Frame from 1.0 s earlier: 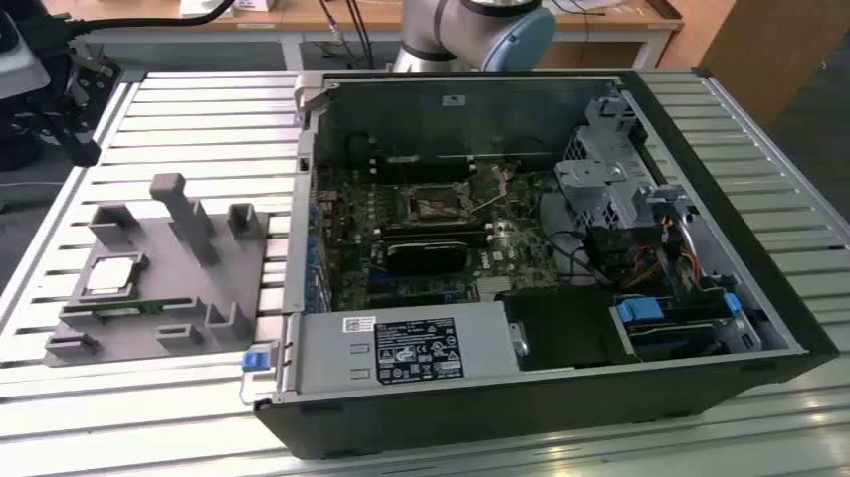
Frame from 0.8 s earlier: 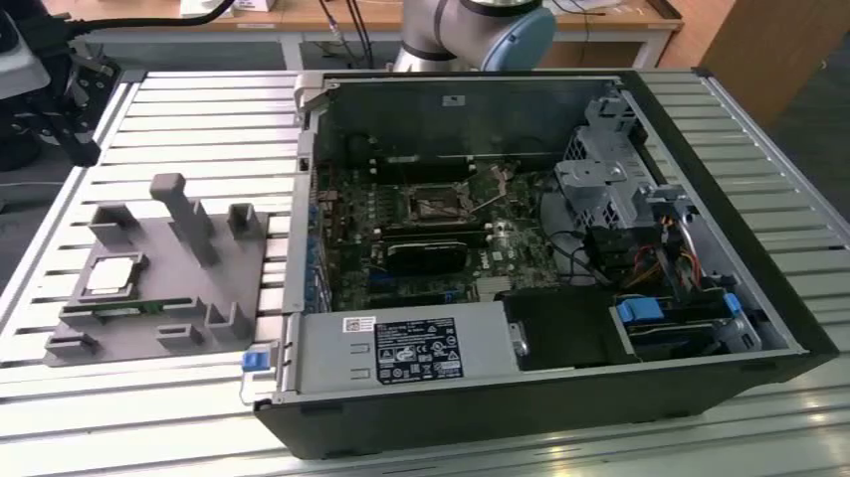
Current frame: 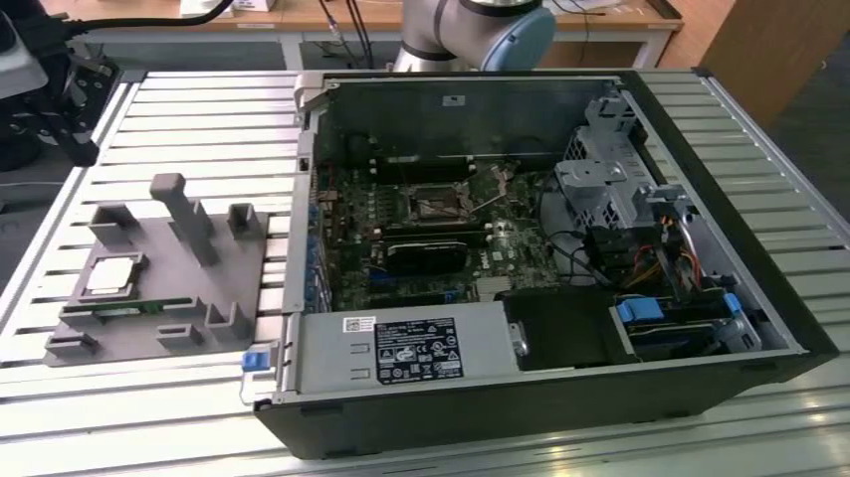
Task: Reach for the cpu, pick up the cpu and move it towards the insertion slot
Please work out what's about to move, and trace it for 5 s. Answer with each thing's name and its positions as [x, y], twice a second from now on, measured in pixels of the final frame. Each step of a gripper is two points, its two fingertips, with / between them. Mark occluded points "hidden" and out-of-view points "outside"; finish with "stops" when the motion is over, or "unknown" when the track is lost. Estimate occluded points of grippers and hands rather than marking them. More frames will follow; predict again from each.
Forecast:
gripper: [94, 155]/[93, 155] [87, 155]/[86, 155] [76, 155]/[76, 155] [66, 156]/[65, 156] [57, 157]/[56, 157] [67, 159]/[43, 160] [77, 160]/[33, 162] [88, 164]/[24, 167] [92, 170]/[28, 173] stops

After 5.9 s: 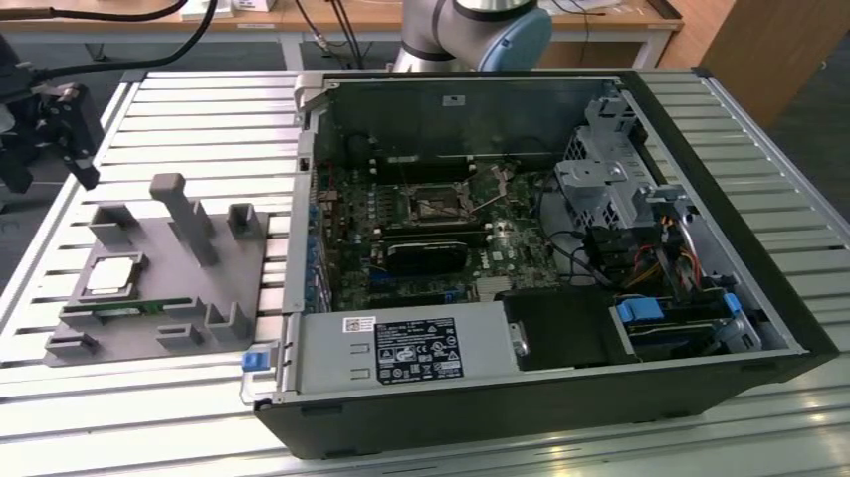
gripper: [95, 178]/[33, 181] [94, 179]/[32, 182] [94, 181]/[31, 183] [93, 181]/[31, 184] [94, 183]/[32, 186] [94, 184]/[33, 187] [93, 185]/[32, 188] [88, 188]/[27, 191] [89, 193]/[28, 196] [91, 198]/[30, 201] [93, 204]/[34, 207]

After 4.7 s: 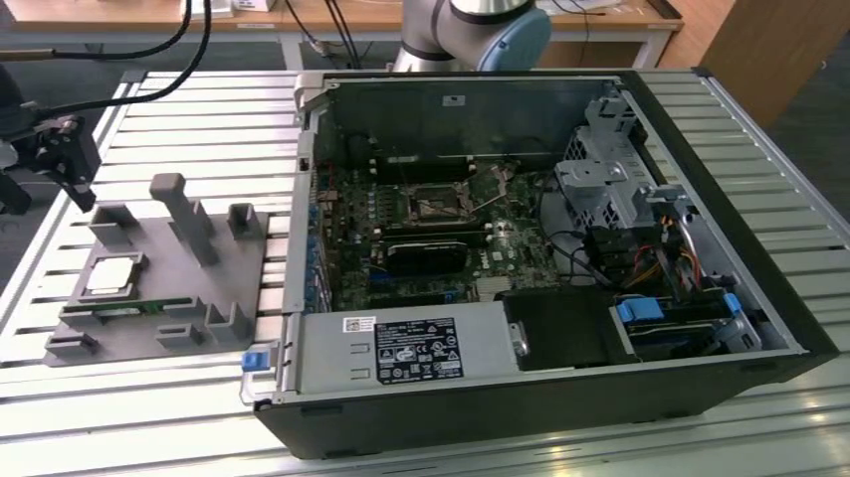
gripper: [91, 200]/[31, 203] [95, 207]/[36, 209] [100, 213]/[42, 215] [104, 218]/[46, 221] [107, 224]/[51, 227] [113, 228]/[51, 231] [122, 229]/[43, 233] [127, 231]/[41, 235] [129, 235]/[45, 240] [132, 240]/[49, 245] [134, 245]/[54, 251]

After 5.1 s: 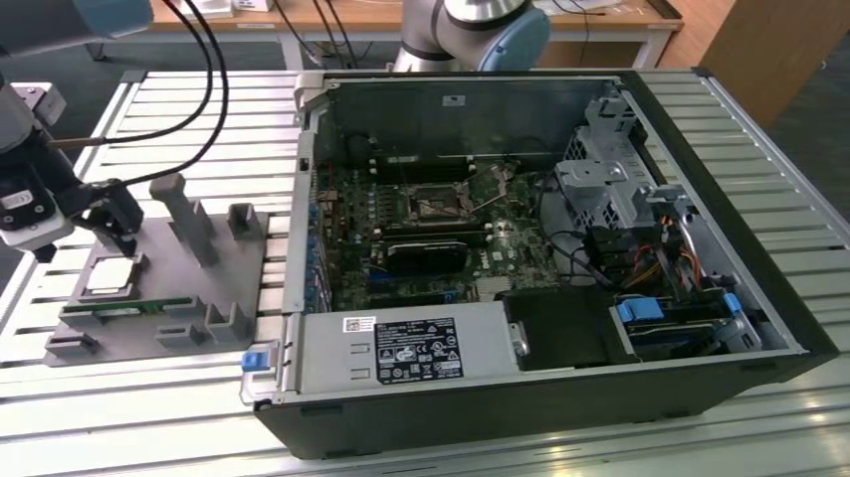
gripper: [133, 247]/[58, 252] [135, 253]/[63, 258] [136, 258]/[70, 263] [135, 263]/[77, 267] [136, 265]/[78, 270] [137, 268]/[80, 272] [136, 269]/[87, 273] stops

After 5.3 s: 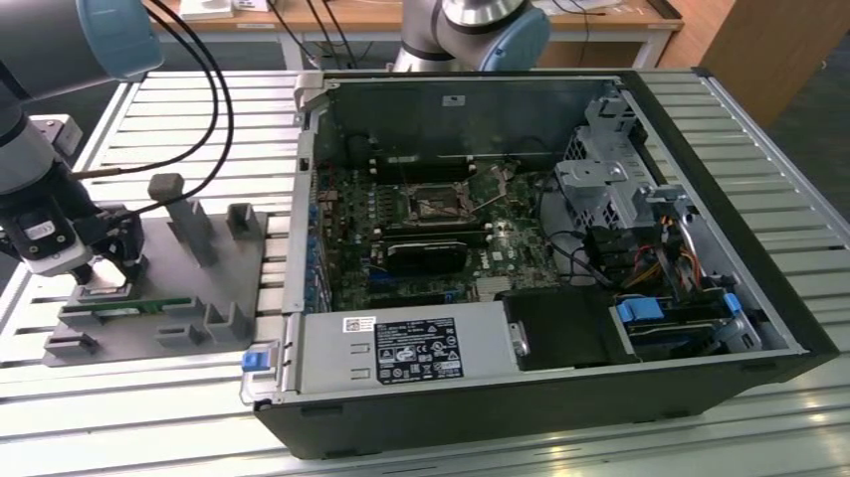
silver CPU chip: [109, 273] [106, 271] [101, 266] [100, 265] [98, 264] [96, 261] [93, 259] [91, 257] [89, 254] stops
gripper: [135, 272]/[95, 275] [134, 271]/[94, 274] [130, 266]/[89, 270] [129, 265]/[88, 268] [127, 264]/[86, 267] [126, 262]/[85, 266] [124, 260]/[82, 263] [122, 257]/[80, 261] [120, 255]/[78, 258] stops

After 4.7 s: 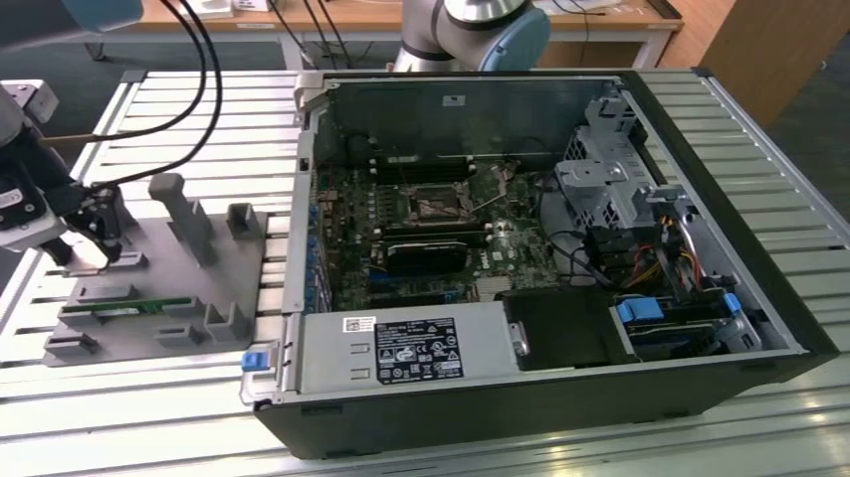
silver CPU chip: [86, 252] [85, 251] [84, 249] [83, 247] [81, 246] [79, 245] [78, 243] [77, 242] stops
gripper: [118, 252]/[75, 256] [117, 251]/[74, 255] [116, 250]/[73, 254] [115, 249]/[71, 252] [113, 247]/[70, 251] [112, 246]/[68, 249] [110, 244]/[67, 247] [109, 243]/[65, 246] [108, 241]/[64, 245] stops

